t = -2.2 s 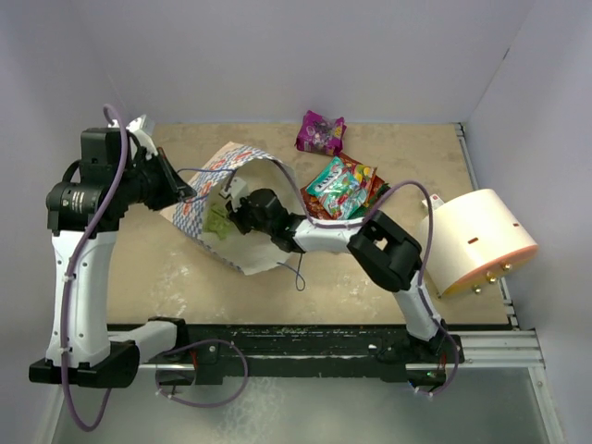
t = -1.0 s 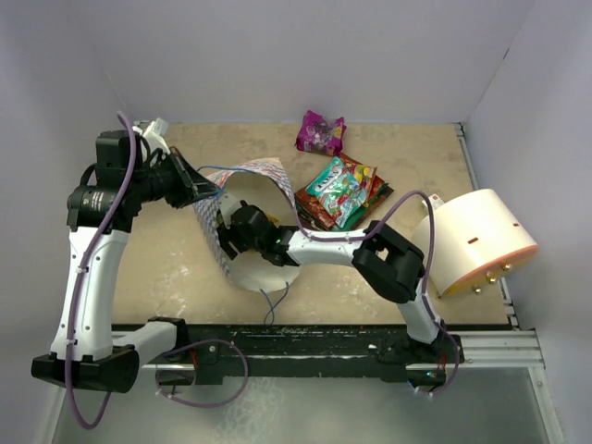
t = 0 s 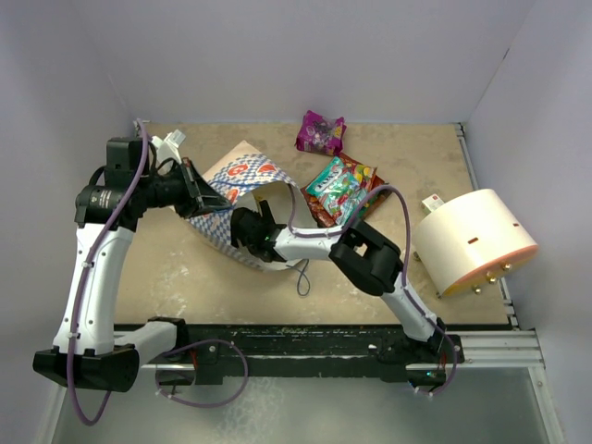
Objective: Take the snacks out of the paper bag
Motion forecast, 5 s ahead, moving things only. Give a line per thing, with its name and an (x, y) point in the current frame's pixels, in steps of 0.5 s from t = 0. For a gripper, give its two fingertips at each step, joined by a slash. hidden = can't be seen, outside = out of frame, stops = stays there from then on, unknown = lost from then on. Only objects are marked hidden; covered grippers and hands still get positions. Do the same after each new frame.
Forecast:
blue checkered paper bag: (246, 207) (246, 204) (246, 210) (248, 222) (257, 222) (261, 220) (253, 228) (246, 234) (245, 237) (240, 247) (238, 251)
yellow M&M's packet: (256, 203) hidden hidden (240, 228) (244, 232) (244, 243) (232, 256) (253, 223) (321, 148) (353, 156) (360, 166)
small green snack packet: hidden hidden hidden (232, 226) (235, 224) (236, 223) (231, 229) (234, 234) (236, 234) (235, 238) (234, 240)
robot's left gripper: (231, 203)/(231, 203) (229, 205)/(229, 205) (222, 203)/(222, 203) (221, 200)/(221, 200) (221, 197)/(221, 197) (222, 193)/(222, 193) (218, 171)/(218, 171) (214, 176)/(214, 176) (210, 185)/(210, 185) (207, 193)/(207, 193) (209, 193)/(209, 193)
robot's right gripper: (236, 233)/(262, 222) (233, 220)/(253, 210) (244, 222)/(249, 218) (247, 239)/(252, 234) (254, 248)/(259, 243) (251, 258)/(255, 253) (240, 273)/(244, 267) (258, 241)/(262, 234) (317, 169)/(324, 163) (362, 158)/(369, 156) (356, 173)/(362, 171)

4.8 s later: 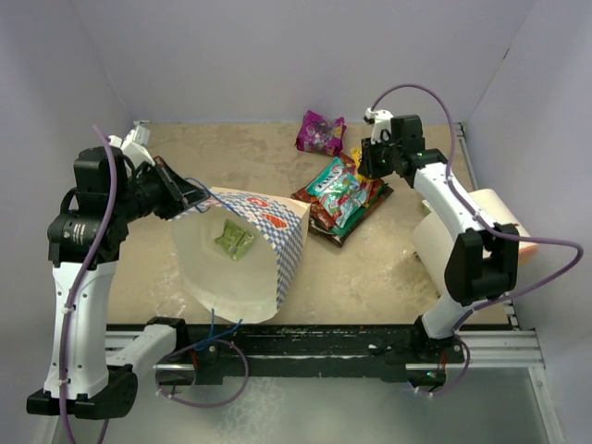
blue checkered paper bag: (239, 251) (238, 251) (238, 251) (238, 249) (237, 248) (236, 251) (239, 252) (237, 245) (232, 235) (224, 235) (216, 236)
small green snack packet: (234, 240) (234, 240) (234, 240) (234, 240) (234, 240) (234, 238) (232, 235) (222, 236) (212, 241) (213, 247) (214, 254)
robot's left gripper: (208, 193)/(208, 193) (210, 193)/(210, 193) (212, 194)/(212, 194) (216, 196)/(216, 196) (218, 193)/(218, 193) (221, 191)/(221, 191) (211, 200)/(211, 200) (210, 202)/(210, 202) (215, 199)/(215, 199) (223, 197)/(223, 197) (228, 198)/(228, 198)
robot's right gripper: (360, 170)/(366, 168) (353, 176)/(358, 174) (350, 180)/(370, 172) (336, 221)/(358, 212) (274, 224)/(289, 199) (210, 300)/(214, 280) (248, 262)/(250, 256) (269, 229)/(272, 222) (253, 246)/(260, 231) (216, 268)/(229, 245) (196, 267)/(213, 240)

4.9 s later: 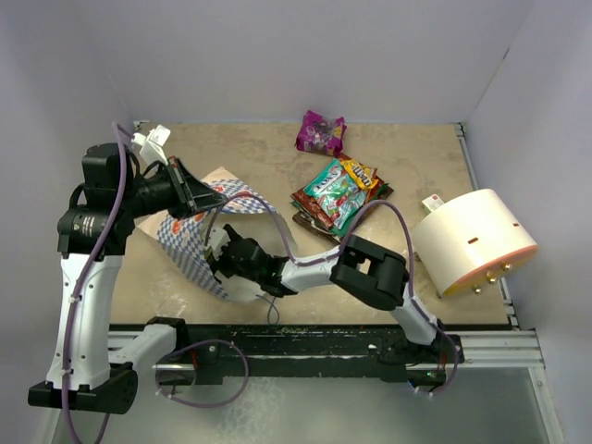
blue checkered paper bag: (216, 235) (216, 241) (218, 250) (220, 246) (222, 237) (236, 229) (250, 233) (252, 238) (251, 234) (255, 234) (242, 235)
small green snack packet: (214, 254) hidden hidden hidden hidden hidden (229, 244) (264, 229) hidden hidden hidden
robot's left gripper: (227, 198)/(227, 198) (215, 189)/(215, 189) (224, 178)/(224, 178) (231, 182)/(231, 182) (217, 214)/(217, 214) (203, 222)/(203, 222) (216, 196)/(216, 196) (222, 171)/(222, 171) (229, 162)/(229, 162) (227, 139)/(227, 139) (204, 180)/(204, 180)
robot's right gripper: (201, 269)/(218, 243) (217, 276)/(230, 248) (206, 287)/(212, 255) (180, 286)/(189, 259) (218, 237)/(219, 235) (227, 243)/(227, 242) (230, 279)/(230, 278) (239, 271)/(239, 271) (277, 189)/(277, 189) (350, 127)/(350, 127) (341, 147)/(341, 147)

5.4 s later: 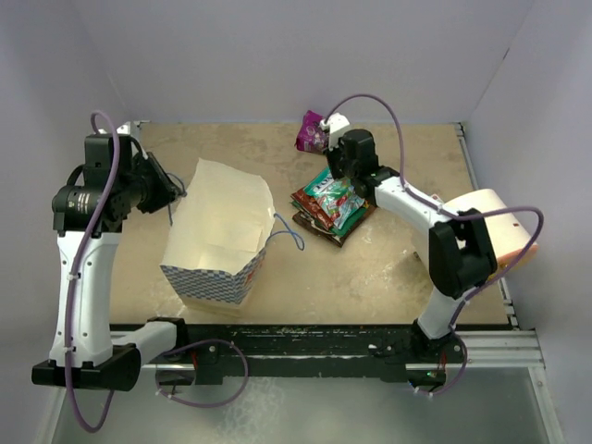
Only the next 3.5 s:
small green snack packet: hidden (343, 191) (340, 188) (339, 189) (311, 223) (285, 254) stops
robot's left gripper: (177, 195)/(183, 192) (137, 194)/(172, 177) (102, 190)/(143, 168) (71, 183)/(116, 160) (94, 175)/(136, 156) (112, 151)/(153, 136) (89, 123)/(134, 115) (71, 118)/(120, 111)
robot's right gripper: (329, 160)/(329, 160) (326, 163)/(327, 163) (326, 169)/(328, 167) (323, 173)/(335, 163) (322, 170)/(349, 154) (362, 126)/(401, 121) (452, 120)/(492, 118) (433, 123)/(474, 124)

